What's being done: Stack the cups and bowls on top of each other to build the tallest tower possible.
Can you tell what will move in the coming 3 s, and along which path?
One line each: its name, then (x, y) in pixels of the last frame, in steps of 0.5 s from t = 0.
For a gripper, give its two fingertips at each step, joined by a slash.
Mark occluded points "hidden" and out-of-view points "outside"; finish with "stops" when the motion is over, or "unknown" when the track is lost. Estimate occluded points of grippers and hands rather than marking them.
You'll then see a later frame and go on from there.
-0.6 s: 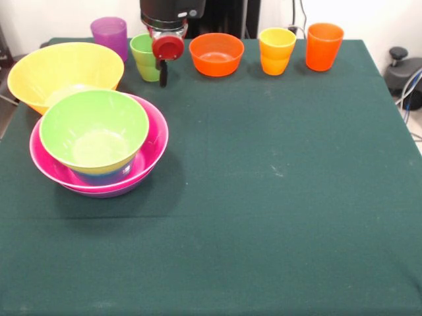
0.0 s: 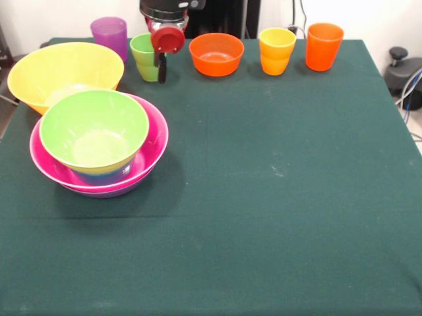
black and red robot gripper: (162, 83)/(156, 66) (166, 67)/(160, 51) (180, 46)/(174, 32) (182, 39)/(177, 25) (172, 39)/(169, 25) (170, 40)/(166, 26) (171, 43)/(166, 29)

